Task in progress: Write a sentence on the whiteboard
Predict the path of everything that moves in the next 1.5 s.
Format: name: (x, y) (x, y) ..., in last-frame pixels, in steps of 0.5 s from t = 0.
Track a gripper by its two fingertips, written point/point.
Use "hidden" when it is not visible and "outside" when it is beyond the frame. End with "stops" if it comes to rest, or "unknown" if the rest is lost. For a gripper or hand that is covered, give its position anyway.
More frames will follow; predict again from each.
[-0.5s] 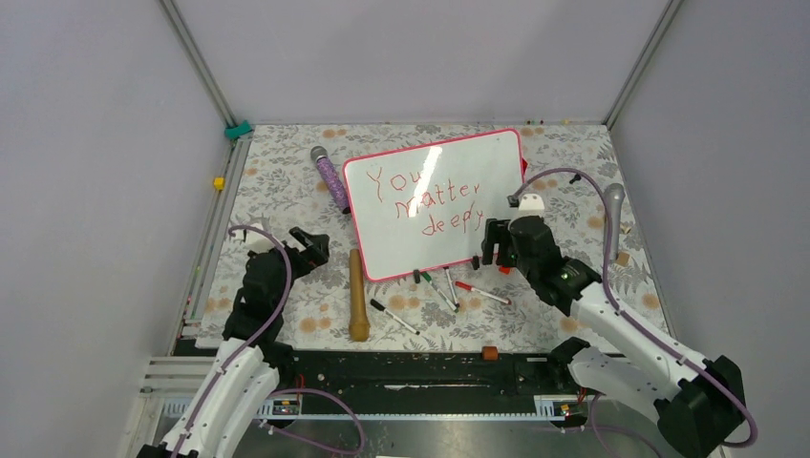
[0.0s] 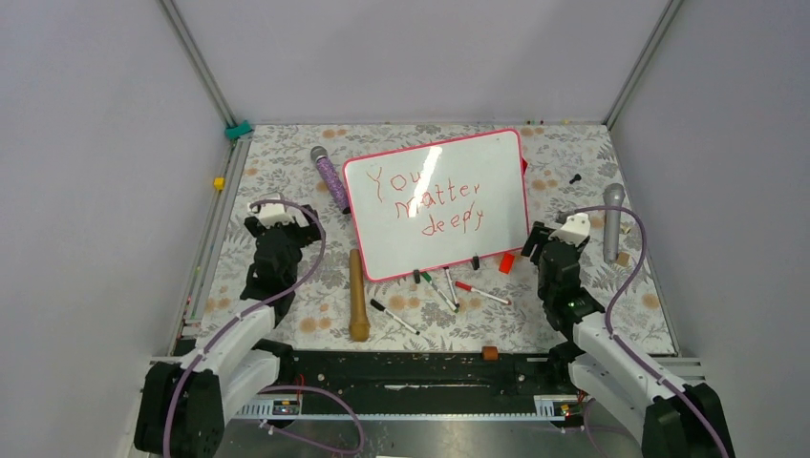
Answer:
robot's right gripper: (535, 231)/(562, 238) (539, 215)/(568, 220) (532, 224)/(565, 228) (532, 221)/(567, 226)

